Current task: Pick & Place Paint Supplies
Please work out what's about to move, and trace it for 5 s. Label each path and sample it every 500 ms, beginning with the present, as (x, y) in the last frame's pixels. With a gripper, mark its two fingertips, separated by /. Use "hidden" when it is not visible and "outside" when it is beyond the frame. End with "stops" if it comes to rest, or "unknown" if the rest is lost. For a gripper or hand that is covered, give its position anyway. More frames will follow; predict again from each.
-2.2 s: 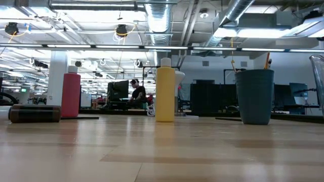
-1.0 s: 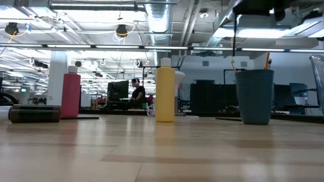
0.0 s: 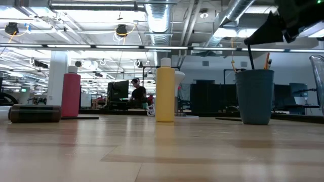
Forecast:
black paintbrush: (251, 57) (249, 95) stops
robot's left gripper: outside outside outside outside outside outside (111, 46)/(112, 43) (84, 69)/(77, 65) (35, 82)/(25, 80) (13, 105)/outside (6, 120)/outside
robot's right gripper: (244, 42)/(244, 42) (245, 49)/(246, 50) (240, 40)/(244, 45) outside outside outside outside outside outside outside outside

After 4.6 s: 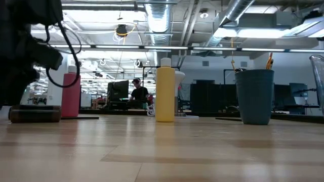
brown paint bottle with white cap: (30, 114) (30, 114) (31, 114) (39, 75) (43, 24) (48, 6) (53, 3) (57, 1) (59, 0) hidden hidden
robot's left gripper: (11, 110)/outside (9, 120)/outside (7, 121)/(1, 121) (6, 89)/outside (19, 31)/(5, 14) (28, 25)/(13, 7) (53, 16)/outside (57, 11)/outside outside outside outside
robot's right gripper: outside outside outside outside outside outside/(93, 3) outside outside outside outside outside

